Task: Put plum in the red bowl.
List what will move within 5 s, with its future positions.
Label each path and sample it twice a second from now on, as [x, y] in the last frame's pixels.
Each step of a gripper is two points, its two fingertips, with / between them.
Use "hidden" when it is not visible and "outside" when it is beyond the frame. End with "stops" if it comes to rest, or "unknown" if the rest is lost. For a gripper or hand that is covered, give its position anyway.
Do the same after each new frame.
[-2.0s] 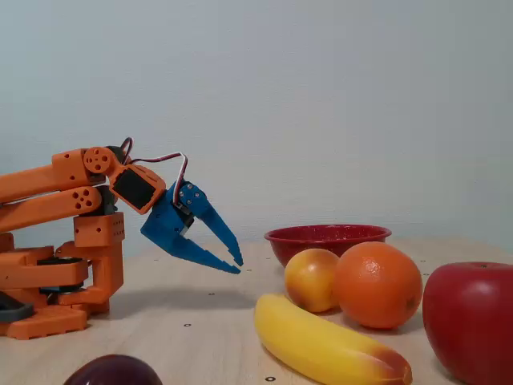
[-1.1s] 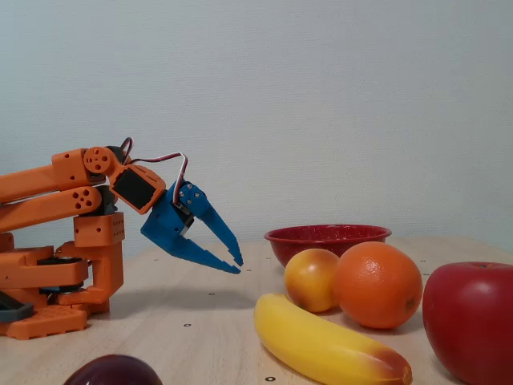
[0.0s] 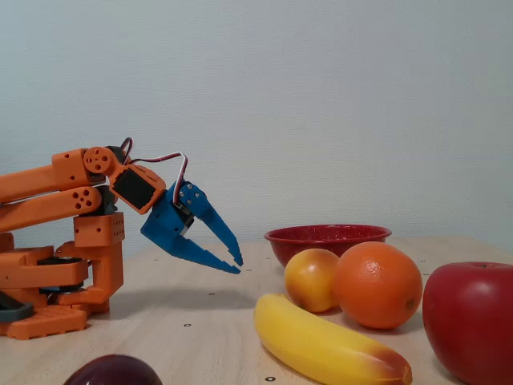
gripper: [228, 305]/[228, 305] [228, 305]/[228, 305] [228, 305]/[228, 305] [228, 305]/[230, 304] [228, 305]/[228, 305] [227, 298]/[227, 298] [234, 269]/[234, 269] [231, 258]/[231, 258] [231, 253]/[231, 253] [208, 280]/[208, 280] [209, 273]/[219, 271]

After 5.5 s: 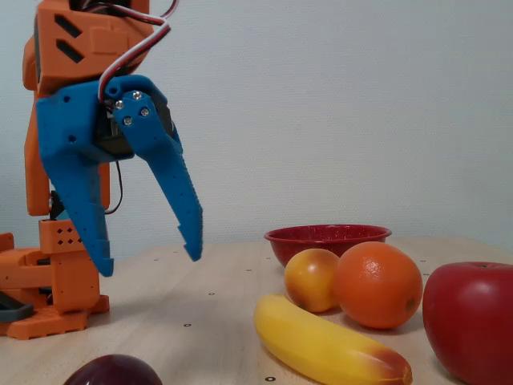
gripper: [116, 276]/[184, 267] [55, 297]/[171, 292] [12, 364]/[137, 362] outside outside outside outside outside outside outside outside

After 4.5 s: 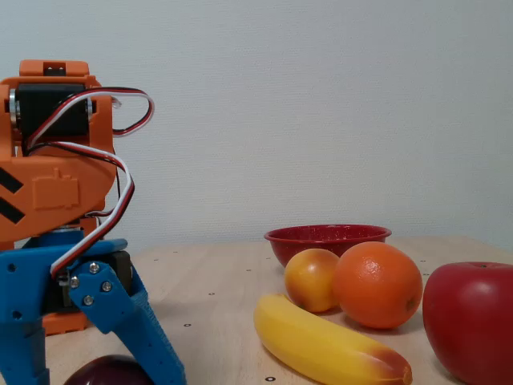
dark purple plum: [113, 383] [113, 383] [113, 383] [119, 373] [147, 313] [218, 201] [313, 144] [317, 147] [304, 168] [309, 222] [317, 244]
gripper: outside outside outside outside [98, 351]/[206, 335] [176, 237]/[265, 218] [290, 173]/[350, 150] [301, 172]/[347, 152] [289, 191]/[327, 175] [292, 241]/[329, 231] [298, 253]/[334, 242]

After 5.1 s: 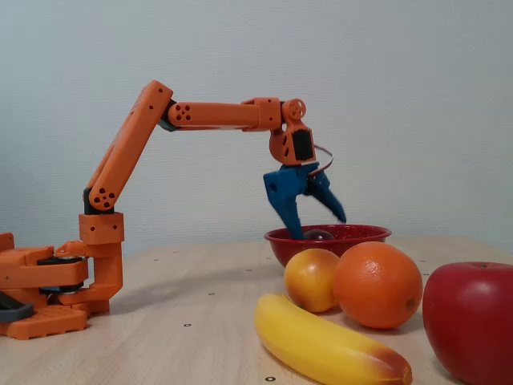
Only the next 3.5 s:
gripper: [301, 248]/[342, 234] [307, 225]/[336, 211] [305, 183]/[311, 180] [280, 160]/[280, 160] [218, 164]/[219, 164] [179, 202]/[179, 202] [220, 260]/[220, 260] [213, 303]/[213, 303]

